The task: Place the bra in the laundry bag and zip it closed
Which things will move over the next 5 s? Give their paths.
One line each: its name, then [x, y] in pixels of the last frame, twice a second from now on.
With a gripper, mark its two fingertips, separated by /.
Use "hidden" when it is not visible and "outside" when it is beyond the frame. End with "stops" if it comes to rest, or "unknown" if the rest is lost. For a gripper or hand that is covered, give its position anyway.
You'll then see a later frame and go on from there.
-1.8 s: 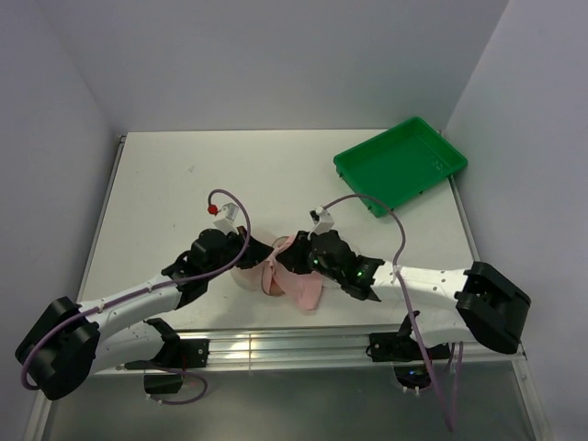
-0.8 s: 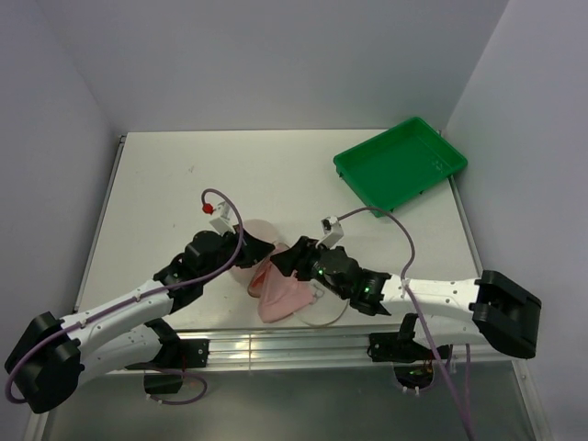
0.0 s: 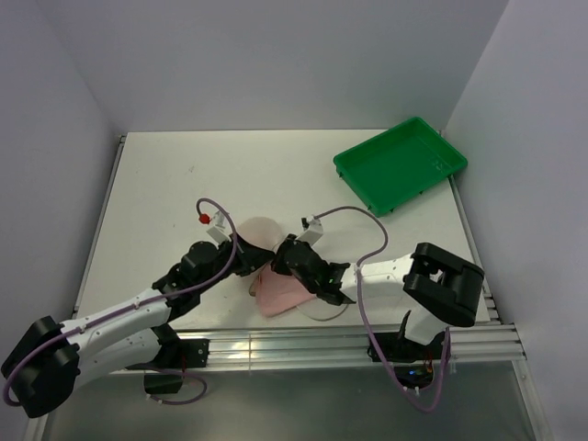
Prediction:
pink bra: [279, 288] [281, 278] [284, 271] [287, 268] [288, 266] [306, 252] [298, 257] [288, 258] stops
round mesh laundry bag: [280, 264] [272, 257] [270, 253] [274, 253] [278, 253] [303, 242] [297, 246] [287, 247] stops
robot's left gripper: [273, 253]/[273, 253] [264, 257]/[264, 257] [264, 259]/[264, 259] [264, 259]/[264, 259] [265, 253]/[265, 253] [267, 234]/[267, 234] [275, 248]/[275, 248] [255, 246]/[267, 243] [261, 230]/[269, 231] [294, 256]/[309, 261] [307, 257]/[309, 258]
robot's right gripper: [268, 252]/[268, 252] [265, 252]/[282, 256] [301, 245]/[318, 249] [325, 255]/[341, 260] [334, 243]/[334, 243] [339, 210]/[339, 210] [310, 200]/[310, 200] [313, 203]/[313, 203] [313, 202]/[313, 202] [312, 205]/[312, 205] [316, 202]/[316, 202]

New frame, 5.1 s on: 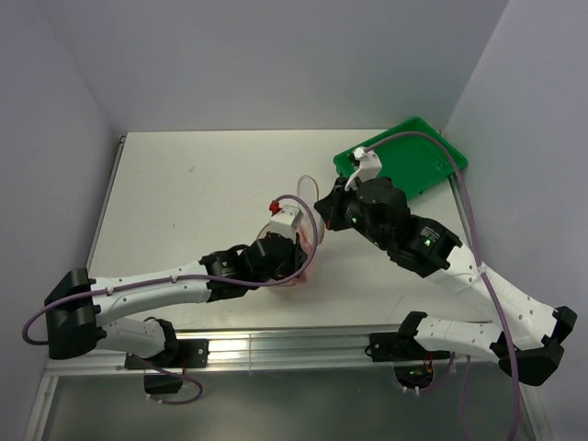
pink bra: [289, 256] [287, 250] [281, 251] [280, 251] [283, 250] [287, 249] [284, 262] [290, 268] [281, 278] stops
round mesh laundry bag: [289, 244] [288, 246] [283, 245] [283, 245] [286, 244] [288, 244] [283, 258] [284, 266] [275, 271] stops
robot's left gripper: [306, 255]/[306, 255] [284, 245]/[284, 245] [288, 256]/[288, 256] [268, 237]/[295, 241] [246, 239]/[259, 239] [257, 247]/[257, 247] [263, 243]/[263, 243] [275, 246]/[275, 246] [267, 252]/[267, 252] stops
robot's right gripper: [317, 204]/[317, 204] [319, 206]/[319, 206] [319, 206]/[319, 206] [321, 207]/[321, 207] [326, 207]/[326, 207] [335, 207]/[335, 207] [347, 226]/[347, 226] [293, 243]/[293, 243] [262, 271]/[283, 264] [311, 256]/[328, 257] [300, 254]/[317, 258]

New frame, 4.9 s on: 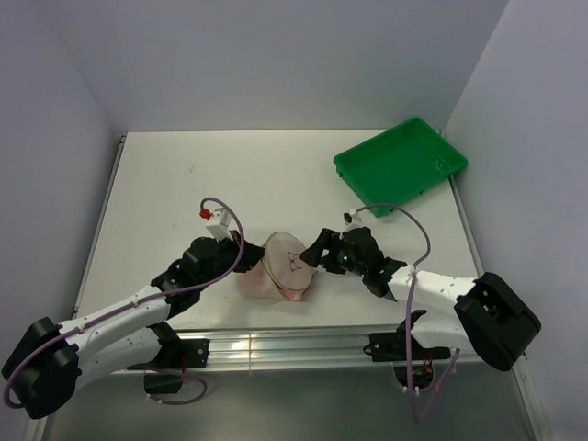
pink bra: [280, 277] [279, 277] [280, 271] [280, 267] [280, 265] [277, 267] [276, 270] [275, 271] [272, 273] [274, 273] [267, 278]
round mesh laundry bag: [277, 269] [276, 269] [277, 264] [278, 261] [278, 260] [275, 261] [271, 265] [271, 266] [268, 268] [270, 266] [263, 273]
robot's left gripper: [265, 249]/[265, 249] [264, 248]/[264, 248] [262, 240]/[271, 239] [248, 250]/[270, 249] [270, 258]/[275, 258] [270, 247]/[270, 247] [275, 252]/[275, 252] [277, 252]/[277, 252] [276, 255]/[276, 255] [272, 256]/[272, 256] [269, 258]/[269, 258]
robot's right gripper: [301, 255]/[318, 260] [309, 252]/[309, 252] [314, 248]/[327, 253] [306, 254]/[322, 258] [306, 253]/[321, 257] [309, 245]/[327, 250] [309, 250]/[325, 258] [308, 254]/[318, 262] [303, 255]/[308, 259] [303, 248]/[305, 251] [295, 252]/[303, 255]

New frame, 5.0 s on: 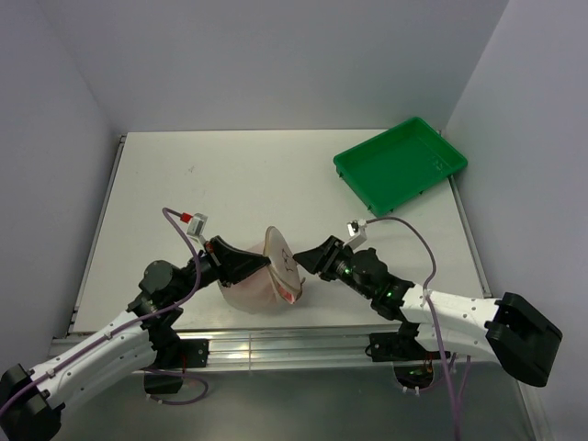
pink bra: [266, 278] [269, 277] [282, 274] [297, 265] [302, 255] [293, 255] [281, 258] [281, 265] [284, 264] [285, 269] [292, 270]
round mesh laundry bag: [263, 274] [266, 271] [280, 267] [296, 258] [302, 249] [294, 250] [282, 253] [281, 261] [284, 257] [285, 262] [291, 263]
robot's left gripper: [269, 258]/[269, 258] [270, 258]/[270, 258] [269, 258]/[269, 258] [276, 254]/[276, 254] [270, 240]/[270, 240] [268, 240]/[274, 239] [247, 254]/[262, 252] [250, 278]/[270, 276] [275, 270]/[275, 270] [282, 270]/[282, 270] [284, 276]/[284, 276]
robot's right gripper: [295, 255]/[303, 258] [299, 253]/[302, 254] [308, 248]/[308, 248] [329, 245]/[329, 245] [323, 258]/[323, 258] [315, 264]/[315, 264] [314, 244]/[314, 244] [312, 245]/[312, 245] [314, 248]/[315, 248] [312, 256]/[331, 264] [312, 255]/[319, 258]

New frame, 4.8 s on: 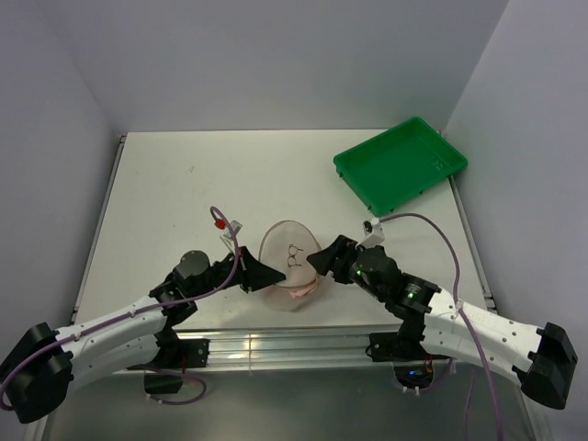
pink bra: [290, 272] [294, 267] [295, 256] [297, 245] [300, 243] [301, 243] [302, 243] [302, 243] [301, 243] [299, 242] [293, 241]
round mesh laundry bag: [289, 265] [293, 261] [296, 251] [298, 242] [300, 240] [301, 241] [302, 242] [302, 242] [301, 241] [299, 239] [292, 238]
robot's left gripper: [284, 275]/[285, 275] [283, 276]/[283, 276] [272, 229]/[290, 229] [273, 273]/[280, 274] [312, 283]/[322, 282] [318, 272]/[326, 271] [317, 268]/[325, 267] [313, 268]/[319, 267] [317, 266]/[317, 266] [304, 273]/[304, 273] [280, 265]/[280, 265]
robot's right gripper: [309, 256]/[325, 262] [315, 258]/[316, 258] [323, 251]/[324, 252] [321, 245]/[322, 246] [322, 244]/[323, 245] [323, 243]/[323, 244] [323, 244]/[324, 245] [323, 244]/[324, 245] [322, 245]/[323, 246] [323, 240]/[324, 241] [322, 230]/[324, 230]

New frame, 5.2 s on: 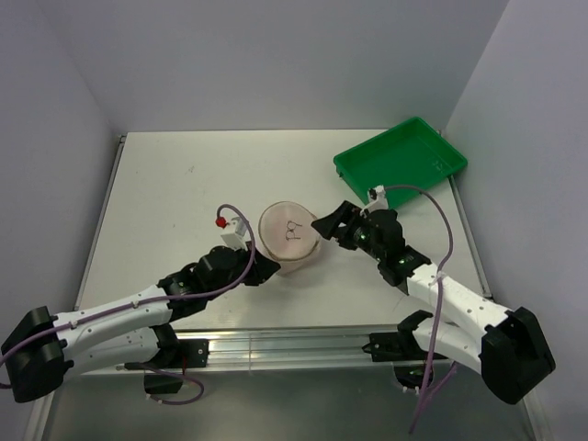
pink bra: [290, 242] [295, 249] [293, 250] [292, 250] [279, 261] [284, 267] [287, 260] [283, 248] [293, 255] [297, 255] [297, 245]
round mesh laundry bag: [289, 238] [295, 245] [293, 246] [291, 246] [278, 259] [284, 265] [286, 257] [282, 244] [292, 253] [296, 253] [295, 243]
robot's left gripper: [278, 265]/[278, 265] [296, 261]/[296, 261] [300, 262]/[300, 262] [279, 261]/[279, 261] [276, 261]/[276, 261] [293, 263]/[293, 263] [285, 267]/[285, 267] [264, 264]/[264, 264] [291, 260]/[291, 260] [295, 264]/[295, 264] [268, 271]/[268, 271]
robot's right gripper: [313, 223]/[329, 231] [300, 258]/[312, 265] [309, 252]/[309, 253] [325, 238]/[325, 238] [308, 234]/[324, 239] [294, 251]/[308, 256] [305, 242]/[305, 242] [296, 217]/[308, 219] [292, 247]/[306, 250] [295, 244]/[295, 244] [311, 229]/[311, 229]

